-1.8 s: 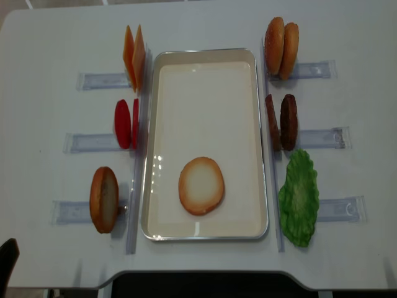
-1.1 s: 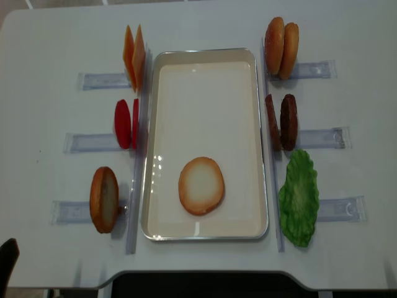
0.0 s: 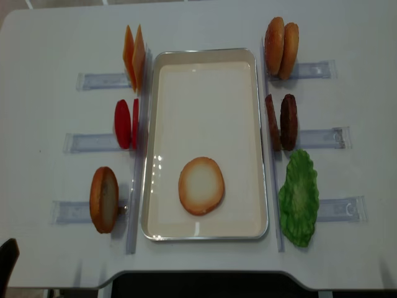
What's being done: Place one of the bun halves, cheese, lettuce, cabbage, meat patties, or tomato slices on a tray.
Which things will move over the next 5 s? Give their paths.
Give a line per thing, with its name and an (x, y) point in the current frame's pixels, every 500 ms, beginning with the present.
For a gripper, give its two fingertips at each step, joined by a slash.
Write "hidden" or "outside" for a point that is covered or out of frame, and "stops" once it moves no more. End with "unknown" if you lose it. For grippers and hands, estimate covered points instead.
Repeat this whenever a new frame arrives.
right gripper: outside outside outside (366, 128)/(386, 130) (331, 154)/(347, 157) (296, 151)/(308, 164) (280, 151)/(291, 170) (279, 162)/(290, 180) (278, 167)/(289, 184) (282, 170)/(294, 186) (288, 168)/(301, 183)

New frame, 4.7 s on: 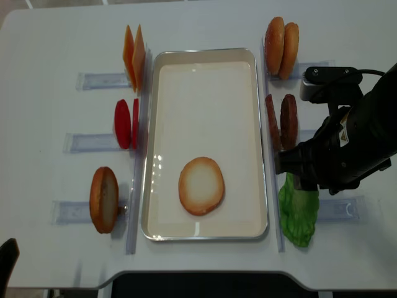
green lettuce leaf: (302, 194) (303, 186) (304, 179) (275, 172) (227, 167) (176, 171) (155, 176) (167, 171) (180, 175) (190, 181) (195, 183)
left gripper: (12, 239)/(18, 251) (12, 239)/(18, 251) (12, 239)/(18, 251) (12, 239)/(18, 251) (12, 239)/(18, 251) (12, 239)/(18, 251) (12, 239)/(18, 251) (12, 239)/(18, 251) (11, 239)/(17, 251) (8, 238)/(14, 251) (4, 238)/(10, 251)
right gripper: (286, 173)/(298, 188) (290, 164)/(303, 179) (295, 154)/(308, 170) (268, 147)/(280, 163) (221, 141)/(232, 157) (175, 143)/(184, 160) (158, 147)/(163, 165) (166, 143)/(172, 160) (178, 147)/(185, 162) (189, 154)/(200, 167) (193, 157)/(206, 169)

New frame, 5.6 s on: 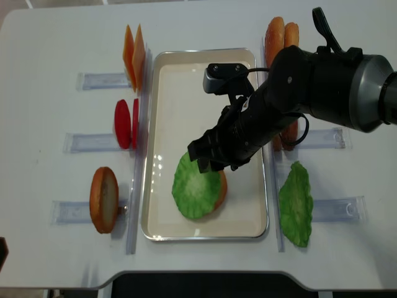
right gripper: (192, 158)/(203, 171) (199, 157)/(207, 173) (202, 125)/(214, 142) (205, 93)/(222, 112) outside outside outside outside outside outside outside

